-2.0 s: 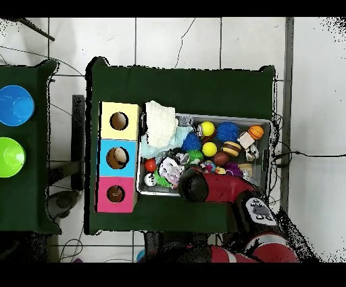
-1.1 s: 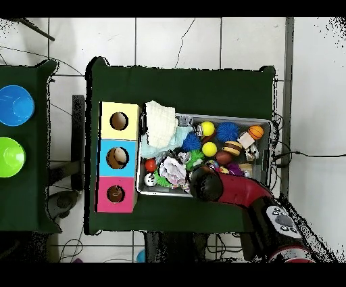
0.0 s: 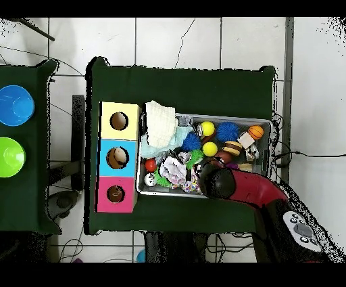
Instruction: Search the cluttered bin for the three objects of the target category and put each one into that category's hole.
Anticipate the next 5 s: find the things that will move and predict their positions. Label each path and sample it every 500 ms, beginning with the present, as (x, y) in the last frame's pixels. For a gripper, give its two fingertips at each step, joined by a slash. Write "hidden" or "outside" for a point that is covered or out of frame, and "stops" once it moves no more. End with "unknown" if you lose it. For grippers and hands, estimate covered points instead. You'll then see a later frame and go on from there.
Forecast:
gripper: (203, 164)/(212, 160) (207, 170)/(217, 166) (215, 173)/(224, 169) (220, 169)/(229, 164) (219, 170)/(229, 165) (219, 174)/(228, 170) (223, 180)/(231, 175) (222, 180)/(231, 175) (227, 177)/(227, 177) (226, 176)/(226, 176) (225, 174)/(225, 174)

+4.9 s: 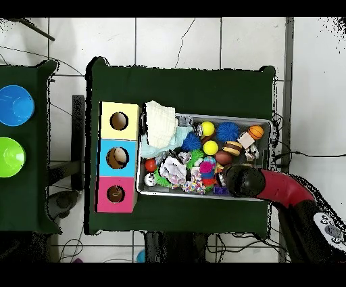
small yellow animal toy: (222, 172) (223, 172) (227, 170) (225, 169) (204, 166) hidden hidden (141, 183) (140, 184) (137, 186) (130, 190)
gripper: (225, 174)/(225, 174) (229, 174)/(229, 174) (235, 175)/(235, 175) (237, 174)/(237, 174) (207, 171)/(207, 171) (169, 178)/(169, 178) (157, 185)/(157, 185) (147, 189)/(147, 189) (138, 192)/(138, 192) (134, 194)/(134, 194) (133, 199)/(133, 199)

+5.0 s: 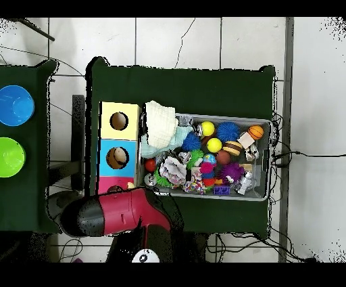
small yellow animal toy: (130, 190) (129, 192) (125, 192) (123, 191) (122, 189) (118, 188) (115, 189) (114, 190) hidden hidden hidden
gripper: (133, 198)/(133, 198) (133, 202)/(133, 202) (128, 202)/(128, 202) (126, 201)/(126, 201) (123, 198)/(123, 198) (119, 197)/(119, 197) (115, 198)/(115, 198) (113, 199)/(113, 199) (116, 203)/(116, 203) (118, 207)/(118, 207) (118, 206)/(118, 206)

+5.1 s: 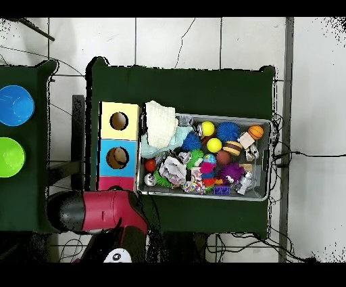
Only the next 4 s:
gripper: (118, 205)/(118, 205) (118, 198)/(118, 198) (113, 199)/(123, 196) (113, 199)/(124, 196) (149, 185)/(161, 185) (202, 181)/(214, 183) (178, 178)/(190, 178) (153, 181)/(164, 179) (152, 185)/(163, 183)

